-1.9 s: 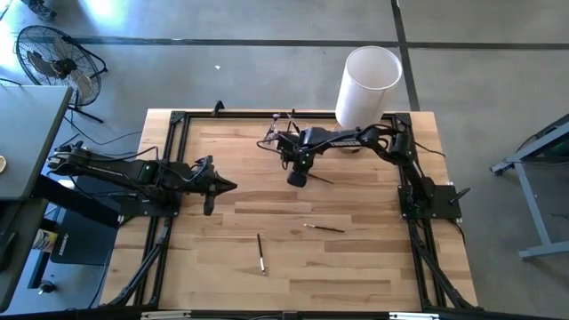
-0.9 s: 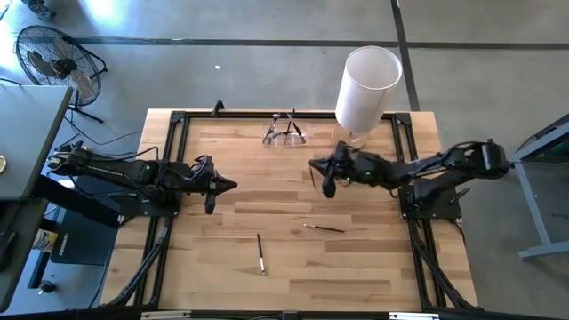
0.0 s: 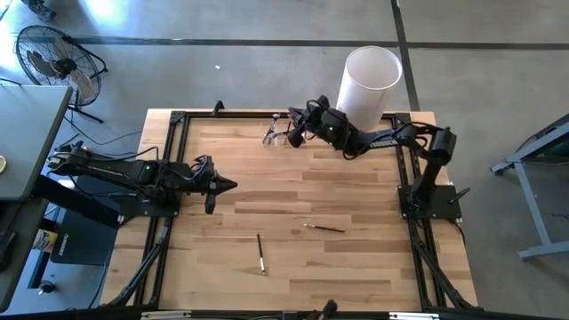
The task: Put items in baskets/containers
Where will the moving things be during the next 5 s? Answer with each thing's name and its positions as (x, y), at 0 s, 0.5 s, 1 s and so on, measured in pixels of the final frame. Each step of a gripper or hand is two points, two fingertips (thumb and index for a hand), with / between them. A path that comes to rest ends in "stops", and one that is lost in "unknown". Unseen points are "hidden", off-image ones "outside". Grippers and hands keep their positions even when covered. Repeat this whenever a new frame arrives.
robot's left gripper: (237, 184)/(237, 184) (236, 176)/(236, 176) (236, 176)/(236, 176) (235, 169)/(237, 176) (245, 181)/(245, 192) (260, 221)/(256, 233) (271, 258)/(261, 265) (272, 265)/(262, 271) (270, 268)/(261, 273) (265, 272)/(261, 274) (264, 266)/(263, 266)
robot's right gripper: (290, 110)/(290, 110) (293, 117)/(294, 116) (292, 126)/(296, 121) (308, 165)/(308, 165) (320, 199)/(320, 199) (334, 224)/(335, 224) (346, 239)/(346, 239) (351, 243)/(351, 243) stops

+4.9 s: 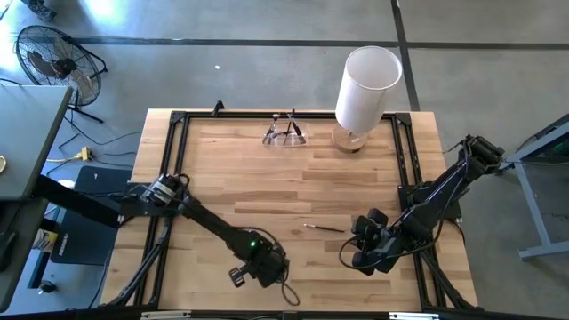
black and silver makeup brush: hidden hidden (303, 140) (296, 124) (285, 119) (282, 120) (282, 126) (284, 128) (288, 130) (288, 130) hidden
robot's left gripper: (262, 270)/(262, 270) (281, 232)/(281, 232) (308, 167)/(308, 167) (308, 115)/(308, 115) (285, 101)/(285, 101) (286, 108)/(286, 108) (285, 116)/(285, 116) (290, 120)/(290, 120) (288, 118)/(290, 123) (291, 106)/(295, 112) (295, 136)/(299, 142)
robot's right gripper: (352, 242)/(352, 242) (352, 244)/(352, 244) (351, 231)/(351, 231) (349, 213)/(350, 213) (344, 193)/(344, 193) (335, 186)/(335, 186) (331, 183)/(331, 183) (329, 181)/(329, 181) (328, 182)/(328, 182) (328, 186)/(328, 186) (328, 199)/(328, 199)

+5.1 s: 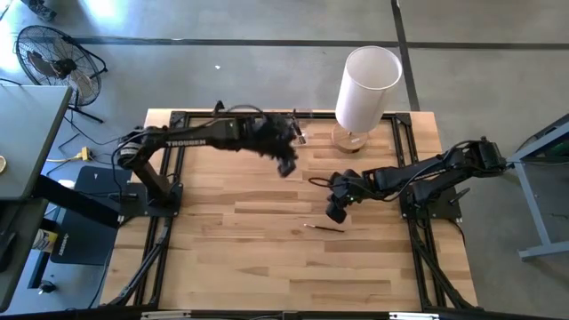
fine-tipped black makeup brush: (325, 228) (325, 228) (325, 228) (325, 228) (324, 228) (324, 228) (328, 216) (324, 193) (306, 163) (284, 132) (276, 128)
robot's left gripper: (295, 148)/(298, 153) (279, 191)/(279, 191) (247, 195)/(247, 195) (234, 193)/(234, 193) (233, 195)/(233, 195) (233, 195)/(233, 195) (234, 193)/(234, 193) (234, 189)/(234, 189) (236, 170)/(236, 170) stops
robot's right gripper: (328, 200)/(328, 200) (326, 199)/(326, 199) (310, 201)/(310, 201) (304, 215)/(305, 213) (308, 228)/(308, 222) (308, 226)/(308, 225) (310, 208)/(310, 208) (319, 180)/(319, 180) (303, 145)/(303, 145) (280, 113)/(280, 113) (276, 116)/(276, 116)

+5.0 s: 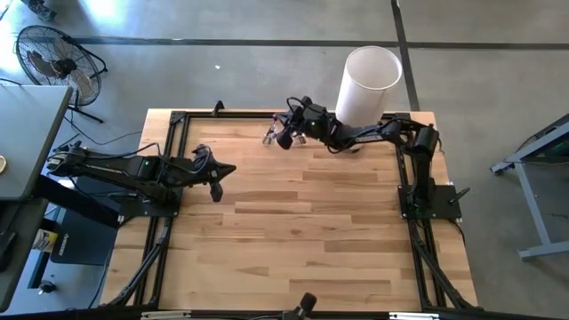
robot's left gripper: (236, 167)/(236, 167) (234, 162)/(234, 162) (237, 169)/(237, 169) (237, 186)/(237, 186) (224, 189)/(224, 189) (224, 189)/(224, 189) (227, 184)/(227, 184) stops
robot's right gripper: (276, 116)/(276, 116) (277, 124)/(279, 121) (283, 122)/(286, 117) (290, 158)/(290, 157) (294, 179)/(294, 179) (294, 180)/(294, 180) (302, 185)/(302, 185) (325, 192)/(325, 192) (348, 193)/(348, 193) (354, 194)/(354, 194) (358, 189)/(358, 189)

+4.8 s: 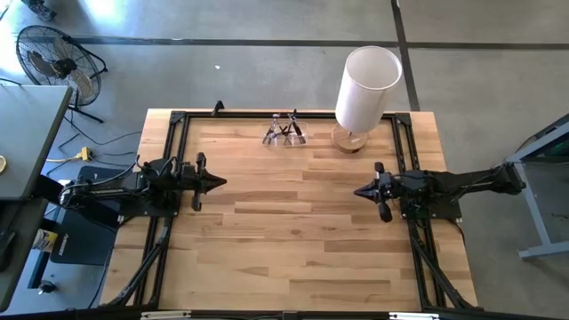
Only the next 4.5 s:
human hand: outside outside outside outside outside outside (0, 265)/(6, 260) (0, 242)/(5, 234) stops

